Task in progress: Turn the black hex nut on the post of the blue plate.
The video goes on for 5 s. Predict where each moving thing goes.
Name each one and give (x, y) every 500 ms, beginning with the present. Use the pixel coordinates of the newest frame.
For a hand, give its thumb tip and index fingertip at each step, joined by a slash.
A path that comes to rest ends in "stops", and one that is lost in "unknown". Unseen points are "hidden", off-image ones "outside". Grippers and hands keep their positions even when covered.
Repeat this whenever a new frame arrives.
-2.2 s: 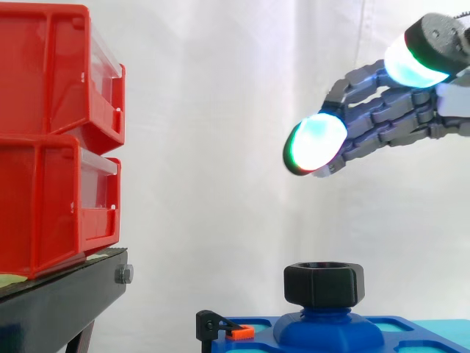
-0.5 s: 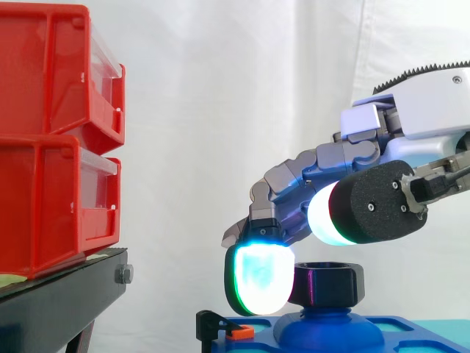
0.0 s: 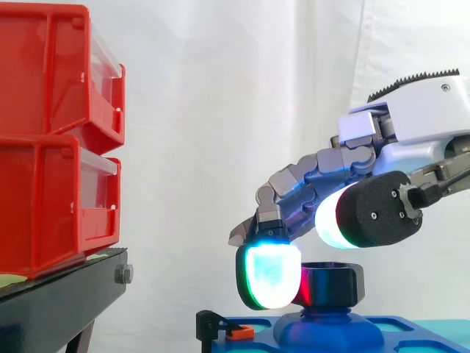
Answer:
five-fingered robot hand: (341, 226)/(272, 300) (347, 229)/(269, 291) (351, 223)/(278, 282) (332, 201)/(267, 264) (314, 202)/(247, 268) (315, 218)/(251, 288) (326, 232)/(264, 306) (342, 240)/(278, 313) (347, 228)/(275, 297) (351, 214)/(278, 282) (339, 193)/(275, 264)

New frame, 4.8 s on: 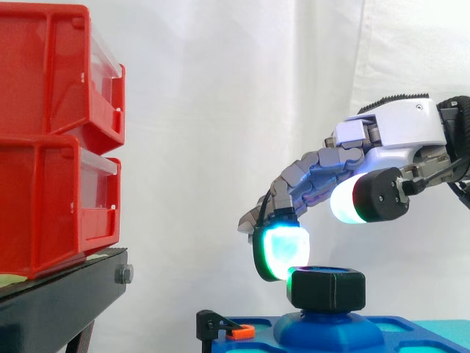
five-fingered robot hand: (352, 205)/(287, 274) (318, 174)/(258, 249) (310, 190)/(248, 272) (317, 212)/(255, 295) (337, 223)/(272, 304) (345, 218)/(271, 293) (353, 214)/(277, 282) (343, 186)/(270, 257) (330, 169)/(259, 244) (319, 178)/(250, 258) (332, 194)/(263, 277)

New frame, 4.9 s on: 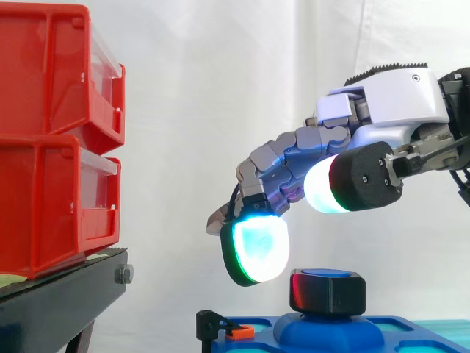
five-fingered robot hand: (330, 192)/(261, 276) (340, 204)/(268, 283) (350, 214)/(274, 288) (363, 215)/(277, 281) (376, 208)/(303, 277) (347, 180)/(275, 248) (317, 180)/(246, 247) (315, 218)/(231, 277) (322, 225)/(250, 284) (330, 230)/(262, 287) (342, 231)/(274, 284)

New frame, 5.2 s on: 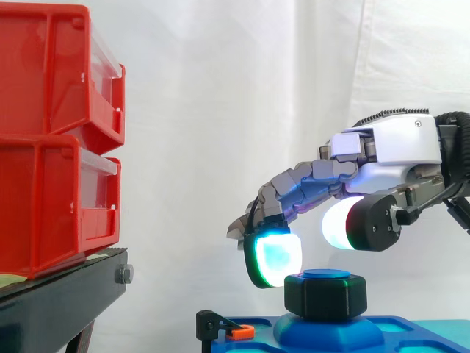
five-fingered robot hand: (347, 232)/(279, 281) (337, 218)/(267, 268) (312, 198)/(239, 272) (322, 215)/(251, 287) (332, 232)/(262, 302) (342, 236)/(270, 301) (347, 204)/(272, 275) (328, 181)/(249, 256) (328, 214)/(249, 289) (339, 231)/(264, 308) (348, 235)/(265, 306)

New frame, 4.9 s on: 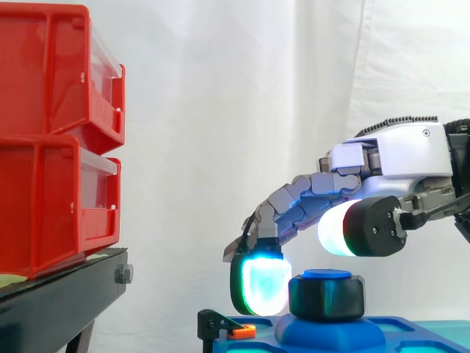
five-fingered robot hand: (344, 236)/(263, 309) (356, 226)/(274, 295) (352, 211)/(271, 275) (344, 235)/(249, 264) (344, 230)/(252, 281) (352, 247)/(259, 296) (365, 258)/(267, 298) (381, 259)/(287, 298) (364, 210)/(272, 257) (340, 200)/(250, 252) (344, 216)/(252, 276)

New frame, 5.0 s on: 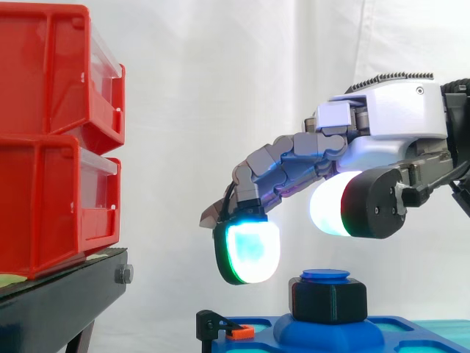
five-fingered robot hand: (344, 216)/(252, 276) (353, 231)/(265, 287) (362, 237)/(270, 290) (367, 235)/(274, 287) (367, 241)/(270, 279) (359, 275)/(245, 268) (360, 295)/(241, 271) (368, 310)/(252, 283) (374, 315)/(260, 293) (378, 327)/(262, 303) (380, 338)/(261, 311)

